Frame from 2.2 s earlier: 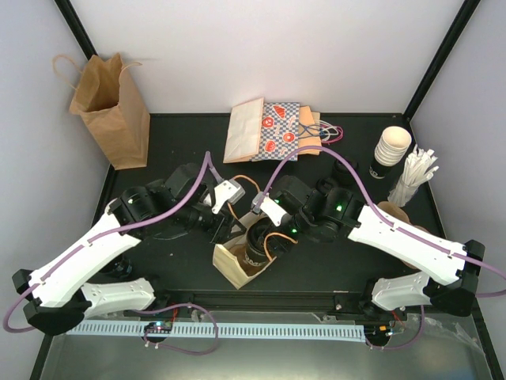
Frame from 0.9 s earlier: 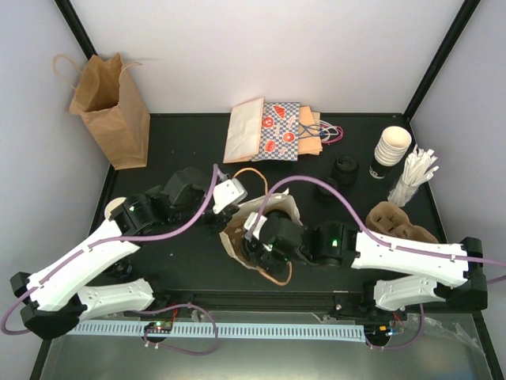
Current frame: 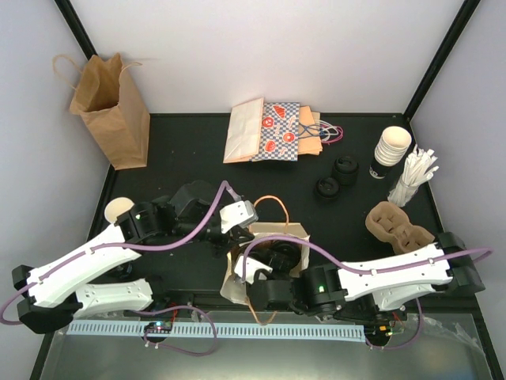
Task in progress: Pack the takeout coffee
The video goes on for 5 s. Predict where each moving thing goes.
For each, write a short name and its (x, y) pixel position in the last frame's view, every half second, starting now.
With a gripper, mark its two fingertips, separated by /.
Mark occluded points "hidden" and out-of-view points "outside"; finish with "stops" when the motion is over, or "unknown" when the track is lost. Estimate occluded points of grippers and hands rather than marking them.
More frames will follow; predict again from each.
cream paper bag with handles: (265, 263) (267, 265) (266, 267) (265, 265) (267, 267) (273, 271) (270, 278) stops
robot's left gripper: (253, 237)/(253, 237) (251, 241)/(251, 241) (250, 243)/(250, 243) (247, 244)/(247, 244) (247, 245)/(247, 245) (230, 211)/(244, 231) (214, 196)/(238, 204) (230, 219)/(248, 221) (239, 222)/(255, 223) (251, 227)/(260, 227) (255, 230)/(260, 230)
robot's right gripper: (247, 277)/(258, 253) (250, 278)/(258, 253) (248, 274)/(256, 249) (250, 272)/(255, 247) (251, 275)/(255, 250) (251, 276)/(254, 252) (250, 282)/(252, 261) (249, 282)/(250, 261) (251, 281)/(252, 260) (252, 277)/(254, 256) (252, 277)/(252, 255)

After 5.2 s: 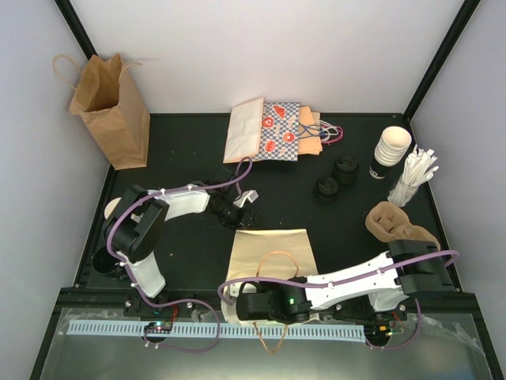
cream paper bag with handles: (270, 275) (267, 275) (264, 275) (261, 275) (261, 275) (265, 261) (273, 224) (282, 211) (286, 210) (283, 209) (281, 206)
robot's left gripper: (255, 231)/(260, 230) (254, 232)/(258, 232) (253, 232)/(256, 232) (252, 231)/(255, 231) (258, 228)/(261, 227) (245, 218)/(257, 216) (226, 208)/(240, 204) (226, 209)/(240, 205) (228, 210)/(241, 208) (233, 216)/(245, 214) (240, 218)/(252, 216)
robot's right gripper: (251, 277)/(252, 255) (248, 275)/(249, 254) (246, 274)/(247, 253) (246, 273)/(247, 252) (247, 272)/(248, 252) (253, 262)/(257, 240) (262, 231)/(272, 211) (263, 218)/(275, 201) (264, 213)/(278, 198) (263, 215)/(277, 200) (259, 211)/(273, 196)

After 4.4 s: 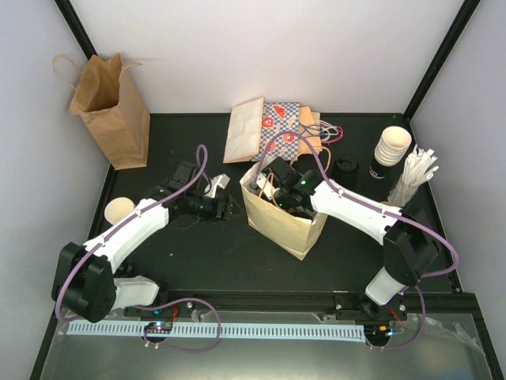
robot's left gripper: (232, 216)/(245, 214) (239, 218)/(251, 216) (242, 220)/(255, 218) (240, 218)/(253, 216) (238, 217)/(251, 216) (234, 218)/(247, 217) (233, 216)/(245, 217) (247, 227)/(259, 230) (160, 201)/(186, 196) (203, 211)/(224, 210) (216, 208)/(235, 208)
robot's right gripper: (263, 215)/(277, 200) (259, 211)/(274, 197) (259, 210)/(274, 195) (263, 212)/(278, 197) (265, 215)/(286, 194) (262, 198)/(286, 176) (272, 168)/(302, 148) (310, 173)/(343, 162) (322, 182)/(355, 173) (324, 183)/(349, 176) (313, 190)/(332, 183)

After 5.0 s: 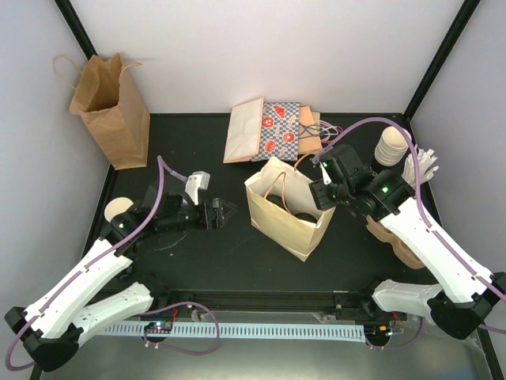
cream paper bag with handles: (290, 209) (289, 208) (282, 204) (270, 199) (266, 195) stops
black lidded coffee cup: (274, 208) (274, 208) (268, 207) (258, 202) (254, 198) stops
black lidded coffee cup: (303, 224) (303, 224) (298, 220) (286, 214) (283, 209) stops
robot's left gripper: (216, 208)/(236, 208) (214, 207)/(234, 208) (203, 207)/(224, 207) (195, 207)/(216, 206) (190, 205)/(212, 205) (190, 205)/(212, 206) (190, 206)/(212, 207) (190, 206)/(211, 207) (187, 207)/(213, 211) (181, 198)/(208, 206) (183, 202)/(210, 210)
robot's right gripper: (313, 191)/(331, 183) (305, 191)/(315, 186) (292, 180)/(297, 178) (279, 172)/(284, 170) (269, 167)/(281, 163) (266, 163)/(295, 154) (280, 163)/(312, 152) (302, 173)/(335, 163) (315, 183)/(349, 179) (349, 169)/(377, 174) (403, 150)/(416, 157)

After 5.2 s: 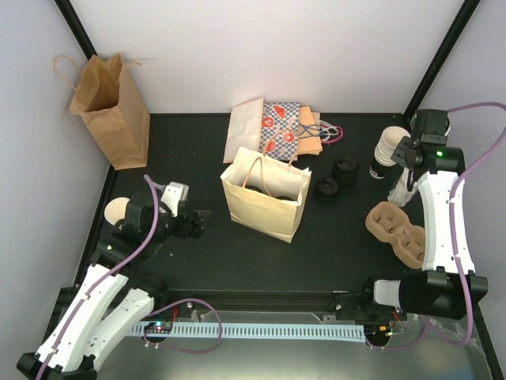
white paper-wrapped straw: (410, 176) (410, 176) (410, 176) (410, 176) (410, 176) (409, 175) (408, 173) (408, 170) (407, 157) (375, 145) (327, 139)
robot's right gripper: (408, 153)/(419, 158) (407, 160)/(415, 163) (412, 160)/(420, 164) (413, 156)/(421, 160) (412, 157)/(419, 161) (412, 160)/(413, 161) (418, 158)/(418, 158) (427, 147)/(427, 147) (443, 124)/(443, 124) (399, 133)/(399, 133) (373, 123)/(373, 123)

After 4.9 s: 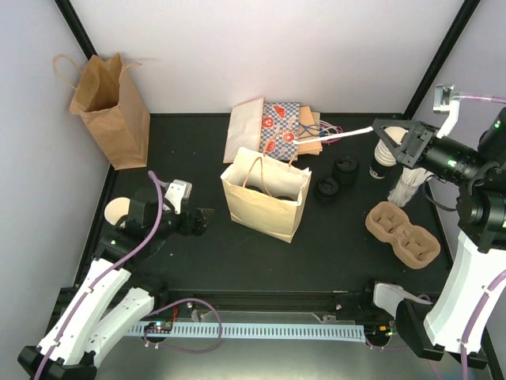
white paper-wrapped straw: (334, 136) (309, 147) (308, 154) (297, 172) (282, 167) (286, 193) stops
robot's right gripper: (376, 124)/(376, 124) (356, 132)/(356, 132) (347, 138)/(347, 138) (328, 156)/(328, 156) (306, 145)/(306, 145) (303, 151)/(318, 149) (329, 145)/(346, 144) (400, 148)/(412, 153) (404, 156)/(414, 160) stops

